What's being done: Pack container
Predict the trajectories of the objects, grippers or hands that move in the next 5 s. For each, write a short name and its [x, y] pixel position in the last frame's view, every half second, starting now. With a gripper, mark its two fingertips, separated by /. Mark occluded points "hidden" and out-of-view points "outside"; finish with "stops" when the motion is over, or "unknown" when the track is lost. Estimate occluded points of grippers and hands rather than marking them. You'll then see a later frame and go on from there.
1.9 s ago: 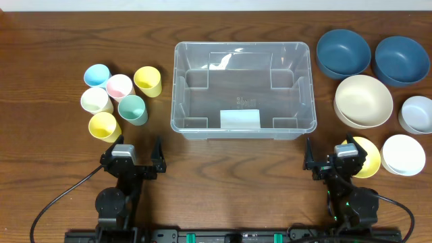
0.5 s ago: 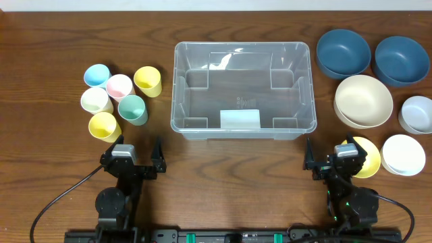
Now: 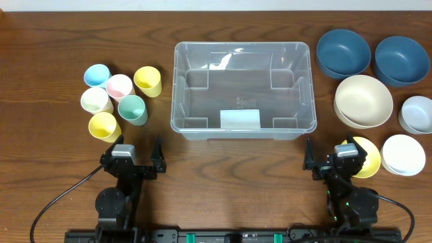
robot's right gripper: [308, 139]/[345, 133] [309, 138]/[346, 133] [305, 135]/[344, 123] [318, 86]/[361, 72] [305, 82]/[338, 72] [378, 95]/[404, 117] [380, 119]/[397, 139] [375, 115]/[389, 134] [368, 115]/[378, 128] [371, 120]/[378, 129] [373, 127]/[373, 128]

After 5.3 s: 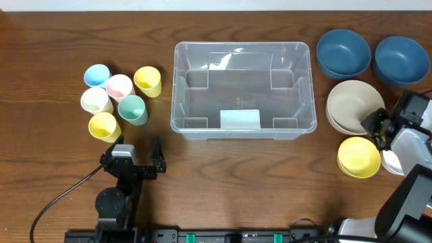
large cream bowl: [355, 108] [321, 90] [287, 73] [252, 55] [248, 70] [260, 77] [264, 85] [265, 86] [265, 86] [266, 85] [268, 83]
robot's right gripper: [374, 127]/[374, 127] [390, 112]/[390, 112] [385, 73]/[385, 73] [280, 53]/[280, 53] [274, 72]/[274, 72] [289, 78]/[289, 78] [290, 77]/[293, 78] [279, 75]/[286, 76] [246, 96]/[252, 94] [240, 109]/[246, 107] [242, 111]/[248, 109]

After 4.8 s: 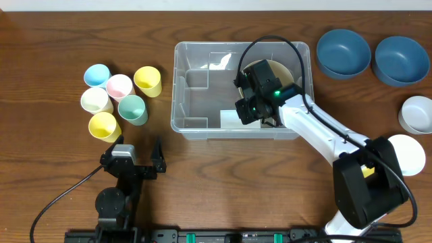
dark blue bowl: [402, 61] [402, 61] [402, 61] [402, 61] [402, 61] [402, 61] [401, 61] [398, 62] [395, 56] [399, 36] [371, 38]
robot's right gripper: [240, 112]/[246, 110] [246, 106]/[252, 104] [235, 93]/[241, 90] [295, 37]/[309, 38] [395, 54]/[406, 63] [417, 80]/[425, 90] [411, 77]/[418, 85] [404, 85]/[407, 88] [409, 82]/[410, 83] outside [351, 33]/[352, 34]

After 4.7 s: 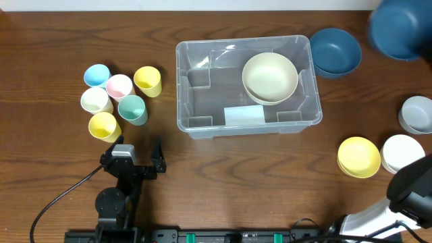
dark blue bowl: [401, 28] [351, 45] [300, 62] [270, 73] stops
dark blue bowl: [335, 53] [335, 53] [335, 53] [335, 53] hidden [335, 53] [335, 53] [335, 53] [335, 53] [335, 53] [345, 56]
robot's right gripper: [422, 42]/[422, 42] [317, 36]/[318, 37] [297, 58]/[299, 58] [292, 68]/[303, 71] [289, 59]/[302, 61] [351, 27]/[368, 34] [342, 53]/[354, 60] [355, 57]/[367, 64] [358, 58]/[368, 65] [355, 66]/[361, 70] [361, 69]/[362, 70]

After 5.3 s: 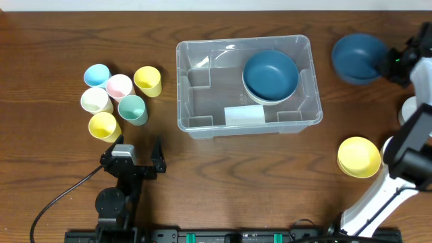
dark blue bowl: [360, 59] [370, 18] [305, 33] [280, 49] [274, 67] [273, 71] [271, 71] [269, 72] stops
robot's right gripper: [382, 70]/[383, 71] [396, 29]/[397, 30] [320, 36]/[321, 36] [308, 52]/[309, 52] [296, 58]/[308, 61] [296, 61]/[306, 63] [296, 65]/[303, 66] [297, 70]/[299, 70] [298, 70]/[299, 70] [292, 69]/[303, 71] [290, 66]/[302, 68]

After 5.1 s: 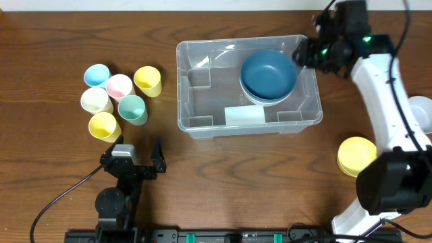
small grey bowl: [418, 115] [418, 115] [418, 115] [418, 115] [417, 115] [414, 117] [414, 110] [403, 70] [327, 33] [219, 48] [215, 82]
robot's right gripper: [294, 56]/[307, 59] [389, 59]/[408, 78] [427, 108]/outside [428, 118]/outside [426, 125]/[431, 136] [422, 131]/[425, 139] [424, 132]/[424, 132] outside [337, 25]/[338, 25] [231, 39]/[234, 39] [229, 54]/[231, 54]

